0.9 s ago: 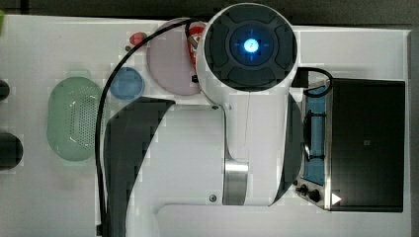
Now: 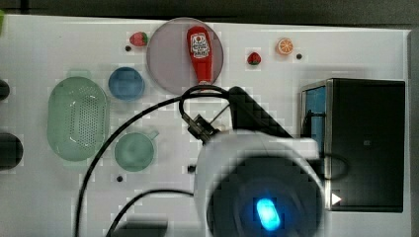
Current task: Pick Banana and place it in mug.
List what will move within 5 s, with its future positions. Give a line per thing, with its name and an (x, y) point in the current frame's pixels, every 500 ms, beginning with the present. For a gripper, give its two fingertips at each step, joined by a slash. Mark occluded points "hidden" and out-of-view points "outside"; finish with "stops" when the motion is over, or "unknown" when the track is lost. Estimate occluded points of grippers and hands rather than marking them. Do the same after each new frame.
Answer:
yellow banana: (221, 132) hidden hidden hidden hidden hidden hidden hidden hidden (147, 143) hidden
gripper: (243, 166)/(209, 132) (237, 162)/(210, 142) (233, 147)/(207, 134) (235, 141)/(211, 129) (225, 142)/(202, 133) (223, 143)/(210, 137) (223, 136)/(211, 131) (233, 150)/(218, 143) (222, 126)/(204, 117) (163, 137)/(147, 126) (125, 152)/(112, 142)

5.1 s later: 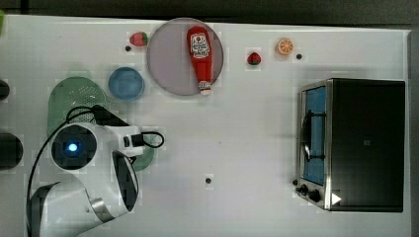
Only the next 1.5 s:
gripper: (125, 151)/(112, 142) (144, 161)/(126, 145) (141, 155)/(119, 136) (159, 144)/(130, 115)

